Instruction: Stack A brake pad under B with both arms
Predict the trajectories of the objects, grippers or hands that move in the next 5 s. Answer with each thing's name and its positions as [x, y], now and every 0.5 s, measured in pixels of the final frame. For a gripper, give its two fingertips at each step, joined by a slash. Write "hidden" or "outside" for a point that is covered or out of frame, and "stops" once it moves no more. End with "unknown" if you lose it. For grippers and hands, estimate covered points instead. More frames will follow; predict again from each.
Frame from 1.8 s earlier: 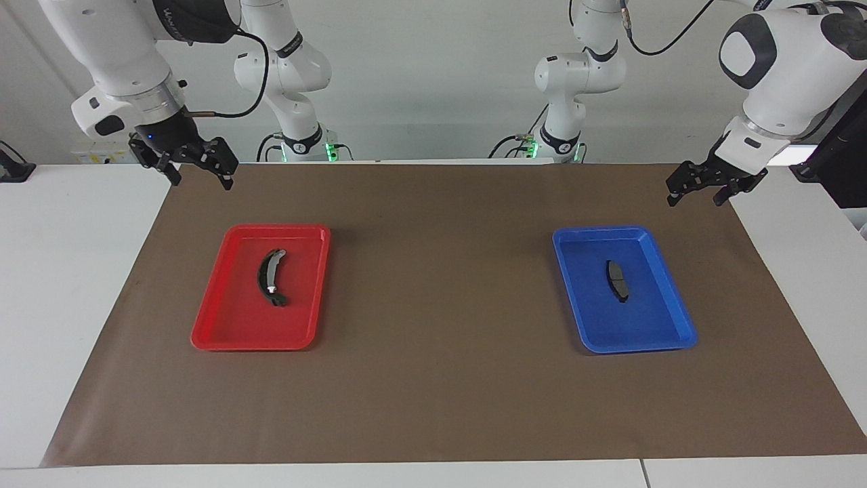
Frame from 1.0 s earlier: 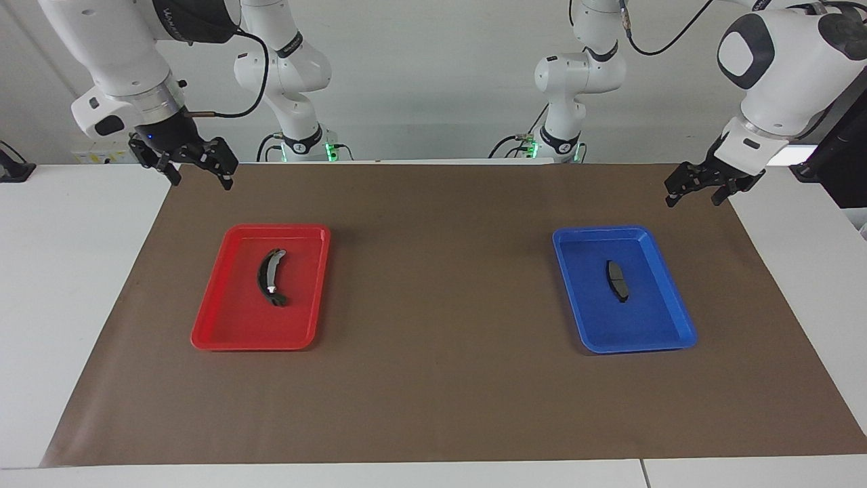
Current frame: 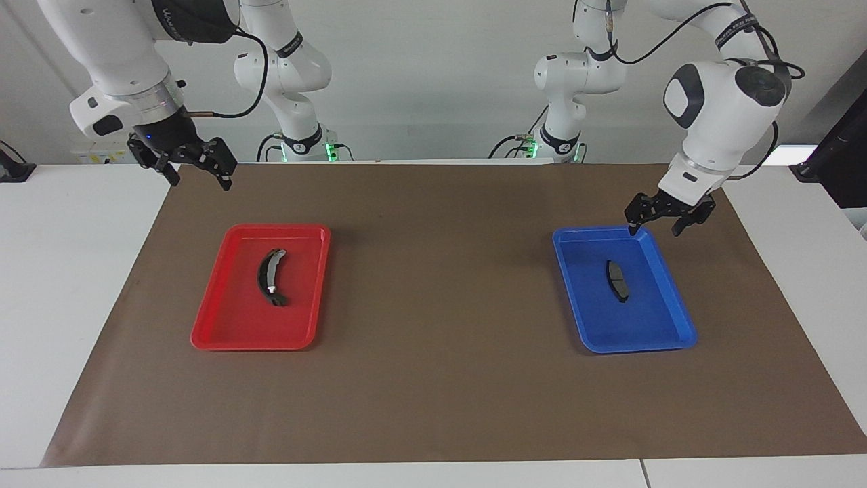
small dark brake pad: [618, 281] [618, 281] [618, 281] [618, 281] [620, 281] [618, 273] [563, 261] [495, 254] [459, 258] stops
curved black and silver brake shoe: [272, 277] [272, 277] [272, 277] [272, 277] [272, 277] [272, 277] [272, 277] [272, 277] [272, 276] [271, 275] [295, 269]
robot's left gripper: [637, 231]/[677, 231] [617, 255]/[652, 255] [608, 267]/[639, 267] [605, 277]/[633, 276] [614, 279]/[628, 279] [618, 268]/[634, 268] [552, 259]/[568, 259] [483, 251]/[498, 252] [452, 255]/[466, 256] [444, 256]/[471, 257] [488, 258]/[524, 256]
robot's right gripper: [177, 181]/[225, 186] [175, 183]/[224, 187] [175, 183]/[223, 187] [175, 183]/[223, 188] [175, 183]/[223, 188] [192, 204]/[237, 208] [229, 247]/[269, 245] [241, 273]/[279, 268] [255, 280]/[287, 275] [261, 282]/[277, 280] [269, 271]/[288, 270]

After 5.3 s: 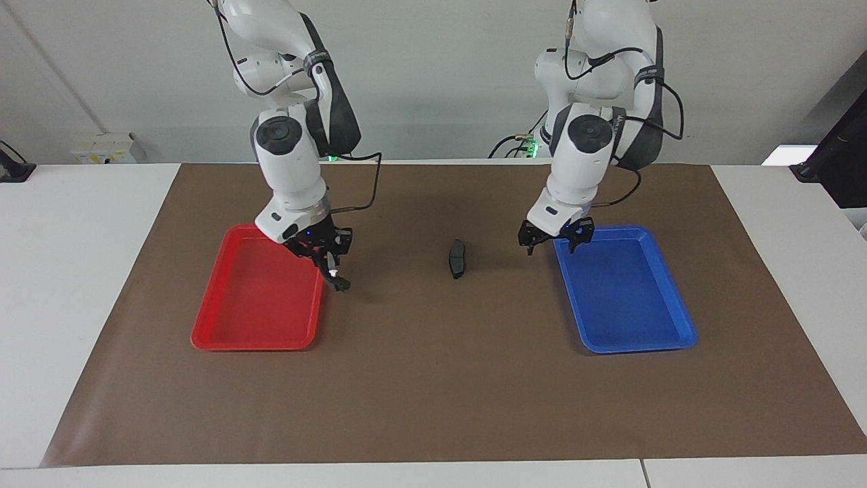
curved black and silver brake shoe: [332, 263] [396, 254] [438, 257] [451, 257] stops
robot's left gripper: [533, 252]/[571, 250] [613, 229]/[655, 230] [666, 202]/[710, 203] [683, 191]/[727, 192] stops
robot's right gripper: [318, 263]/[336, 262] [384, 253]/[401, 253] [424, 258]/[440, 259] [437, 258]/[453, 259] [437, 259]/[453, 259] [440, 258]/[456, 259] [438, 258]/[459, 259] [421, 254]/[457, 256] [315, 252]/[356, 258] [229, 228]/[273, 233] [189, 180]/[236, 187]

